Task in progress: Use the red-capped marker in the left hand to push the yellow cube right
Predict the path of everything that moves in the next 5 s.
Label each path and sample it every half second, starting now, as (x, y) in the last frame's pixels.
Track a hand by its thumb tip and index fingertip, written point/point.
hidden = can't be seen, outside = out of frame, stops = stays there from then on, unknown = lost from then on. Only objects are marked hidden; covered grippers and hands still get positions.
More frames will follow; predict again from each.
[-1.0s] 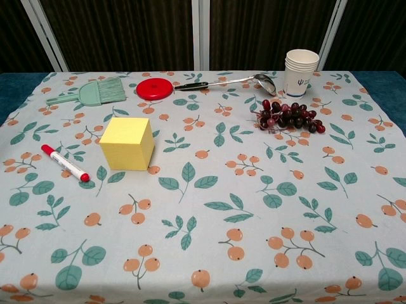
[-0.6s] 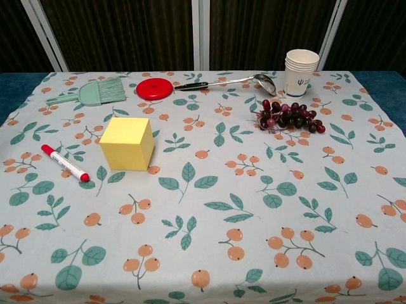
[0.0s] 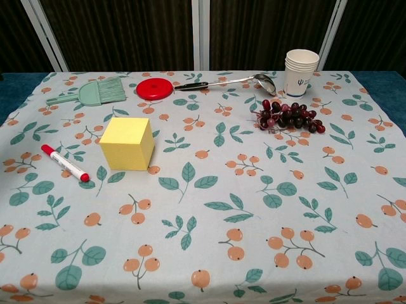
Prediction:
red-capped marker: (65, 163) (65, 163) (65, 163) (65, 163) (64, 164) (59, 160) (49, 150) (50, 152) (85, 146) (117, 140) (136, 135)
yellow cube: (128, 143) (128, 143) (128, 143) (128, 143) (128, 143) (128, 143) (128, 143) (129, 143) (144, 143) (172, 138) (189, 134)
left robot hand: outside (37, 149)/(63, 121) (59, 165)/(78, 145) (59, 167)/(70, 157) (62, 169)/(68, 160) (59, 164)/(62, 156) (51, 156)/(54, 146) (52, 157)/(54, 148) (86, 151)/(89, 142) (116, 145)/(119, 136) (135, 140)/(137, 131)

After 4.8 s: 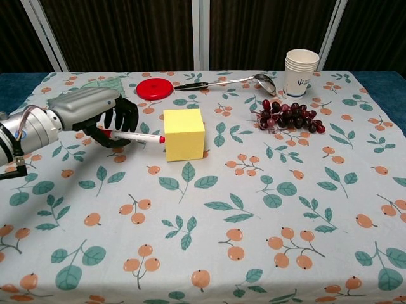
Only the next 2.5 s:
red-capped marker: (131, 136) (142, 133) (165, 130) (191, 129) (168, 125) (105, 144)
yellow cube: (184, 134) (197, 134) (221, 135) (247, 136) (242, 139) (244, 140)
left robot hand: (129, 141)/(132, 132) (142, 138)/(144, 129) (167, 135)/(167, 126) (192, 134)/(193, 125) (168, 130)/(170, 121) (105, 149)/(108, 141)

